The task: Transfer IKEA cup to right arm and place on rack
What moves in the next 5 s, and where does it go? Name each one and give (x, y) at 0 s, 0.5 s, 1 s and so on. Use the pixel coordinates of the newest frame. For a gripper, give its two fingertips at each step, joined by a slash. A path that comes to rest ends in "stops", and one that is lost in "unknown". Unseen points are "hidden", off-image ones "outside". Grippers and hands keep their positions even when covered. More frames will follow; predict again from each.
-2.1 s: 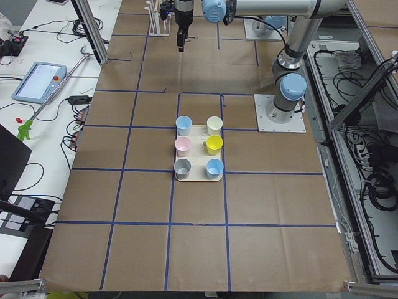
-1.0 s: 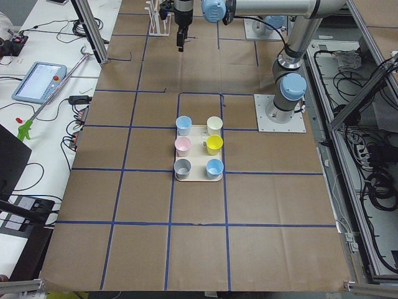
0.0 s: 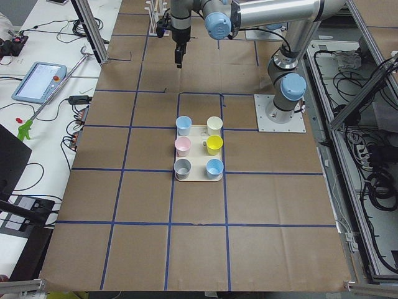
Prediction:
light blue cup: (183, 125) (183, 125) (183, 125) (183, 125) (183, 125) (183, 125) (183, 126) (182, 120) (181, 112) (174, 98) (161, 75)
robot's left gripper: (180, 67)/(183, 54) (184, 90)/(187, 76) (186, 106)/(188, 91) (187, 114)/(189, 100) (185, 121)/(187, 107) (186, 125)/(187, 111) (186, 125)/(188, 113) (186, 120)/(186, 119) (184, 113)/(184, 112) (178, 93)/(178, 93) (165, 71)/(165, 71)
robot's right gripper: outside outside outside outside outside outside outside outside outside (184, 0)/(188, 1) outside/(189, 6)

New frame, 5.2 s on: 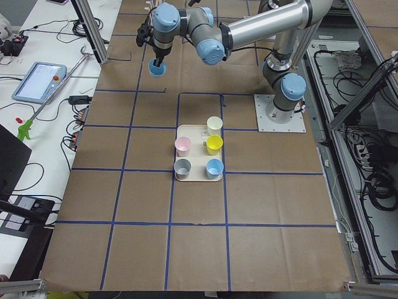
light blue cup: (157, 68) (160, 54) (162, 39) (166, 29) (171, 26) (172, 27) (173, 27) (173, 27) (173, 27) (171, 24) (166, 17)
robot's left gripper: (161, 63)/(161, 63) (152, 37)/(152, 37) (162, 28)/(163, 27) (175, 27)/(176, 27) (179, 24)/(179, 24) (179, 25)/(180, 25) (180, 24)/(181, 24) (180, 24)/(181, 24) (180, 24)/(181, 24) (176, 26)/(181, 22) (170, 29)/(184, 19)
robot's right gripper: outside/(190, 6) outside/(190, 5) outside/(184, 7) (173, 2)/(182, 16) (172, 12)/(181, 25) (169, 13)/(178, 25) (166, 18)/(175, 30) (166, 21)/(175, 32) (167, 23)/(174, 32) (166, 22)/(173, 31) (160, 14)/(166, 23)

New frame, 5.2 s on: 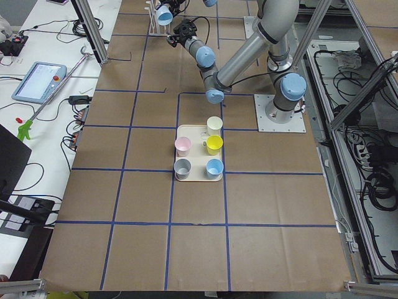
light blue cup: (164, 15) (155, 7) (147, 1) (144, 0) (143, 1) (147, 6) (148, 11) stops
robot's left gripper: (169, 32)/(183, 22) (160, 40)/(172, 27) (146, 54)/(153, 38) (146, 60)/(148, 44) (161, 54)/(162, 41) (177, 55)/(179, 43) (182, 57)/(185, 44) (184, 58)/(186, 45) (197, 81)/(199, 67) (209, 102)/(209, 87) (210, 115)/(210, 101)
robot's right gripper: (157, 11)/(163, 19) outside/(153, 4) outside outside outside (142, 5)/outside (143, 5)/outside (142, 3)/outside outside outside outside/(167, 3)

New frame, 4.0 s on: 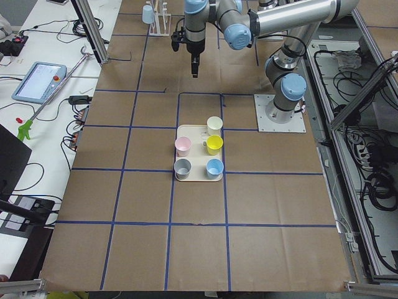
cream cup: (215, 126) (215, 126) (215, 126) (215, 126) (215, 126) (214, 127) (208, 123) (196, 114) (174, 91) (143, 48) (147, 34)
robot's left gripper: (197, 80)/(198, 66) (209, 101)/(209, 86) (210, 115)/(210, 101) (212, 124)/(212, 111) (215, 126)/(215, 113) (216, 123)/(215, 120) (212, 118)/(212, 118) (204, 111)/(204, 111) (171, 85)/(171, 85) (147, 40)/(147, 39) (153, 21)/(154, 21)
robot's right gripper: outside outside outside/(166, 2) outside/(171, 7) outside/(170, 8) outside/(170, 9) outside/(170, 12) stops

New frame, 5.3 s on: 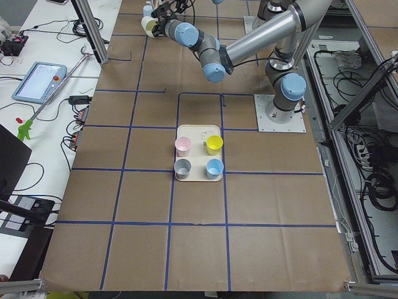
cream cup: (150, 26) (156, 23) (160, 22) (162, 23) (163, 23) (163, 23) (163, 23) (163, 23) (163, 23) (163, 22) (158, 14)
robot's left gripper: (159, 24)/(160, 24) (166, 20)/(166, 20) (170, 20)/(171, 20) (171, 20)/(171, 20) (170, 20)/(171, 20) (170, 20)/(171, 20) (170, 20)/(171, 20) (170, 20)/(171, 19) (170, 19)/(171, 18) (164, 23)/(177, 14) (160, 34)/(174, 23)
robot's right gripper: (162, 2)/(171, 15) (163, 4)/(172, 17) (162, 7)/(172, 20) (160, 11)/(170, 24) (158, 13)/(167, 26) (156, 17)/(166, 29) (156, 16)/(165, 29) (156, 17)/(164, 29) (155, 18)/(162, 27) (155, 18)/(162, 27) (152, 15)/(159, 24)

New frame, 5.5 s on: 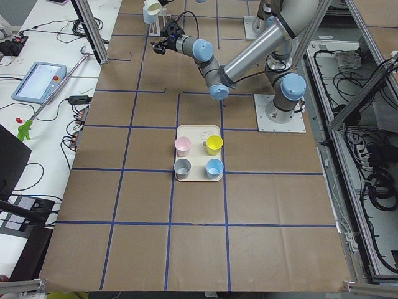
robot's left gripper: (152, 43)/(163, 30) (145, 58)/(151, 42) (160, 60)/(161, 45) (184, 55)/(183, 42) (189, 55)/(188, 43) (188, 56)/(186, 43) (186, 54)/(185, 42) stops
robot's right gripper: outside/(150, 7) outside outside outside outside outside outside outside outside outside outside

